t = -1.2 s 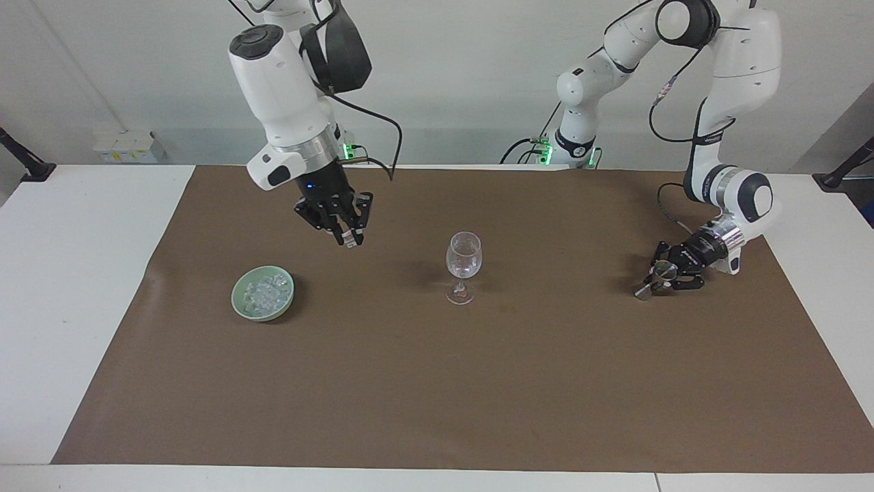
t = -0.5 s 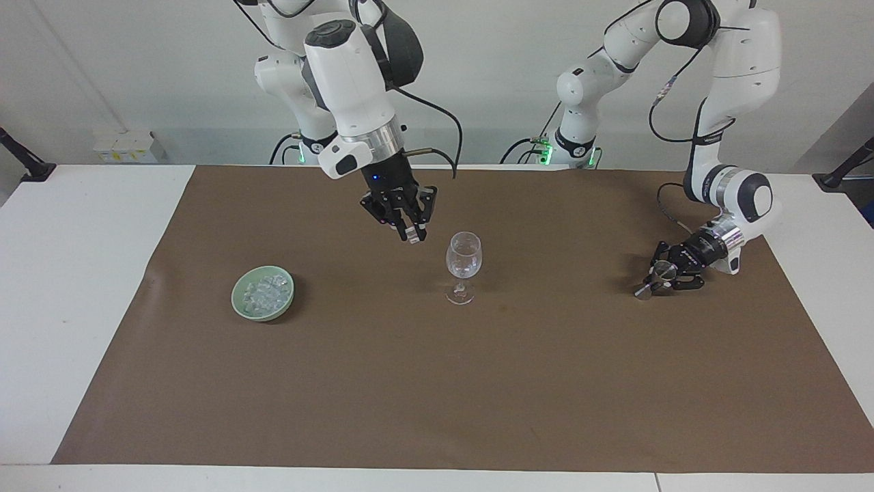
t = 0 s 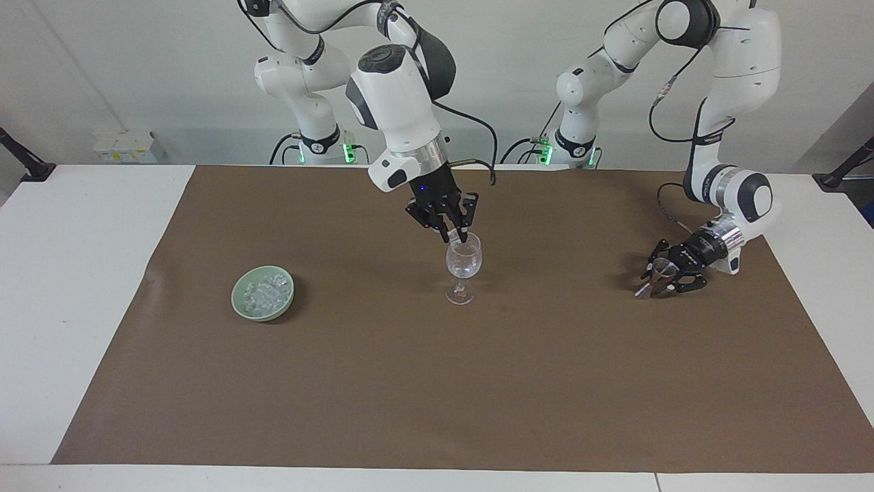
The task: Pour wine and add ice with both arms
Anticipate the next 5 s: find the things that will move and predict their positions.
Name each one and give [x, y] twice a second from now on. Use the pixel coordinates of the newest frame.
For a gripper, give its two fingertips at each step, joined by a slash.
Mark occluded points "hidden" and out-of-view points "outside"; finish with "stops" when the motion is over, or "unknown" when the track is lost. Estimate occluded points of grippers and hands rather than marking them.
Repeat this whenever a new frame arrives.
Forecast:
clear ice cube: [455, 236] [466, 242] [467, 242] [466, 257] [465, 264] stops
robot's left gripper: [657, 293]/[644, 280] [668, 298]/[641, 270] [668, 295]/[641, 266] [674, 291]/[646, 262] [684, 284]/[655, 254] [705, 252]/[671, 221] [716, 243]/[684, 216] [716, 235]/[697, 216] [709, 229]/[712, 215] [691, 223]/[718, 212] [680, 216]/[714, 208]
robot's right gripper: [449, 241]/[464, 240] [460, 246]/[475, 245] [464, 243]/[478, 243] [461, 243]/[481, 242] [444, 241]/[486, 239] [389, 246]/[434, 247] [305, 233]/[352, 240] [242, 215]/[289, 223] [205, 196]/[254, 203] [190, 191]/[239, 197] [187, 190]/[235, 196]

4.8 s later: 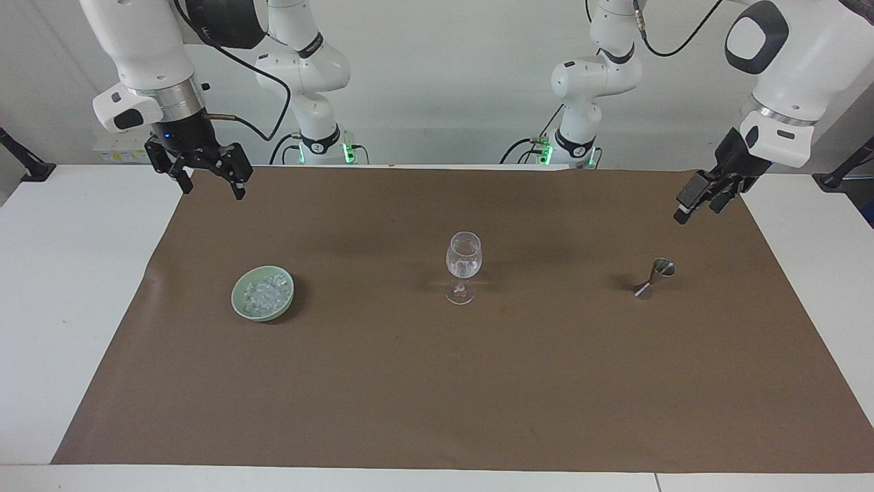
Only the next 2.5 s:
robot's left gripper: [681, 220]/[714, 210] [678, 213]/[715, 206] [667, 215]/[707, 208] stops
robot's right gripper: [190, 191]/[239, 196] [184, 190]/[232, 196] [198, 180]/[247, 185] [203, 169]/[251, 173] stops

